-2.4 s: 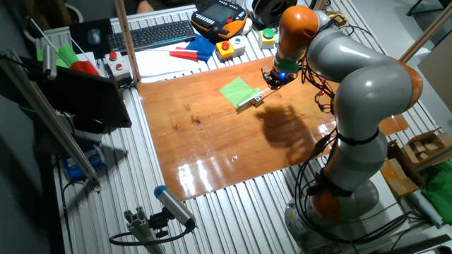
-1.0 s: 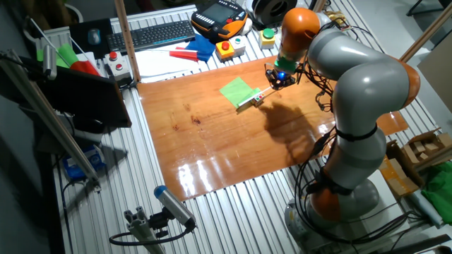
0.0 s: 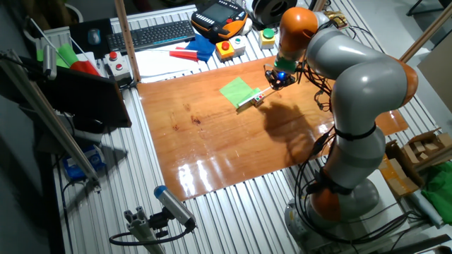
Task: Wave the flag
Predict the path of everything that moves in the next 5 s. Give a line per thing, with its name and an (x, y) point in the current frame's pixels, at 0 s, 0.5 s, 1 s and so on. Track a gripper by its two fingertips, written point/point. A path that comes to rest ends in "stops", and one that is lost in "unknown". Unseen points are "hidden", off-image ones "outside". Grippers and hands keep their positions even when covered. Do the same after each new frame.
gripper: (274, 88)/(274, 88) (274, 88)/(274, 88) (277, 83)/(277, 83) (281, 77)/(281, 77) (281, 77)/(281, 77) (280, 77)/(280, 77) (279, 78)/(280, 78) (276, 77)/(281, 80) (276, 78)/(281, 81) stops

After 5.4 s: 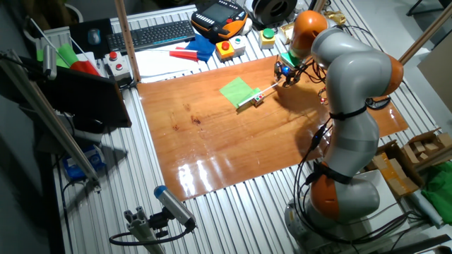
green flag on white stick: (243, 92) (243, 92) (248, 98) (244, 96) (243, 98) (242, 98) (242, 96) (244, 97) (246, 100) stops
gripper: (276, 81)/(281, 85) (276, 82)/(281, 86) (278, 83)/(279, 84) (278, 80)/(278, 81) (276, 77)/(277, 78) (275, 76)/(275, 76) (275, 77)/(276, 77) stops

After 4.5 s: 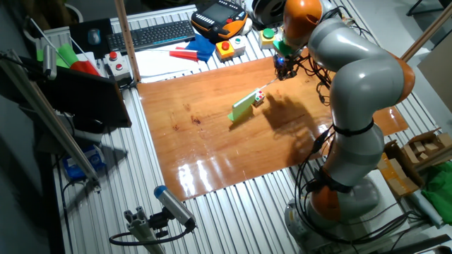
green flag on white stick: (246, 103) (248, 100) (250, 97) (252, 94) (258, 97) (264, 100) (269, 104) (274, 109) (279, 111) (275, 108) (275, 113)
gripper: (278, 77)/(279, 78) (279, 77)/(279, 77) (284, 72)/(284, 72) (287, 70)/(287, 71) stops

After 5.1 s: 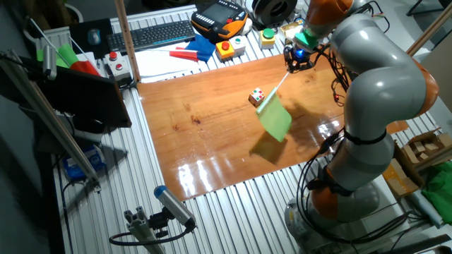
green flag on white stick: (275, 115) (268, 109) (261, 103) (256, 98) (251, 91) (250, 89) (249, 89) (249, 90) (250, 91) (252, 93) (255, 97)

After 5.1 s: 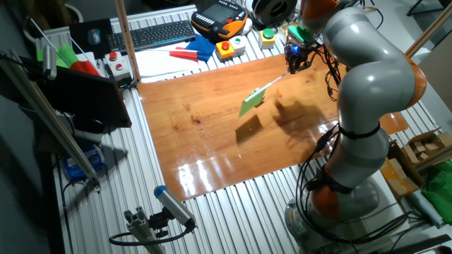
green flag on white stick: (256, 98) (261, 102) (267, 107) (272, 110) (275, 113) (272, 111) (266, 108) (260, 106) (260, 109) (255, 103) (250, 96)

